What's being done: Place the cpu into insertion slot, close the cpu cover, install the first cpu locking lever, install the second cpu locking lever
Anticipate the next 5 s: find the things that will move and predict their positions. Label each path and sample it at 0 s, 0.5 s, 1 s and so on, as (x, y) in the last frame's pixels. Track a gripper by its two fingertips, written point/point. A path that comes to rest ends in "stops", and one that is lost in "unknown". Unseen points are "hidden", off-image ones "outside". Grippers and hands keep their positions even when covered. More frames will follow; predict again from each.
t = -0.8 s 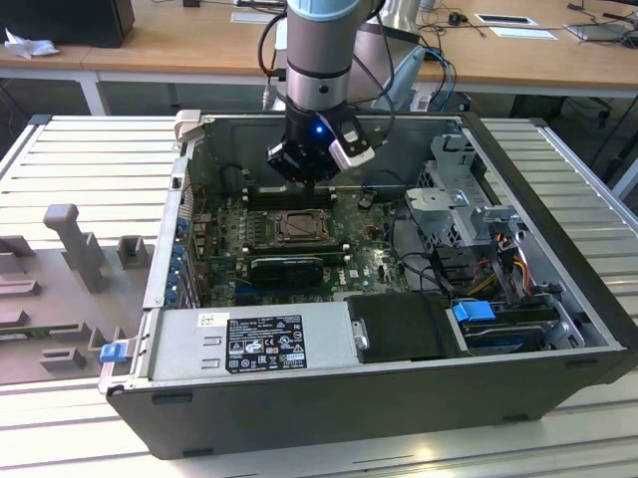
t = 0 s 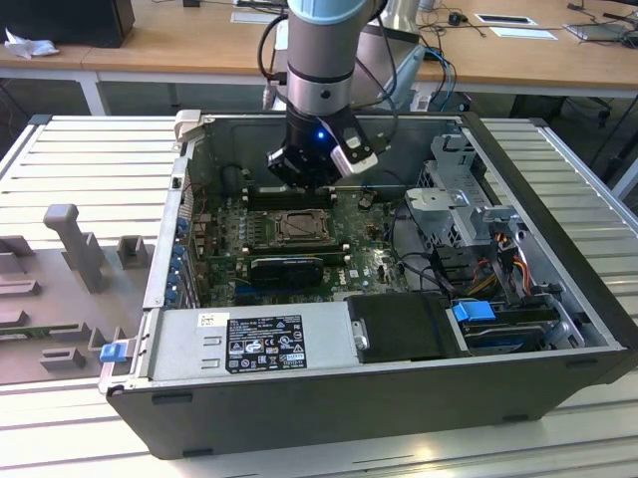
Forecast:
gripper: (309, 205)/(309, 205) (311, 216)/(310, 216) (312, 224)/(311, 224) (313, 231)/(313, 231) (301, 231)/(300, 231) (292, 234)/(291, 234) (286, 236)/(286, 236) (285, 240)/(285, 240) (283, 236)/(283, 236) (280, 235)/(280, 235) (278, 238)/(278, 238)

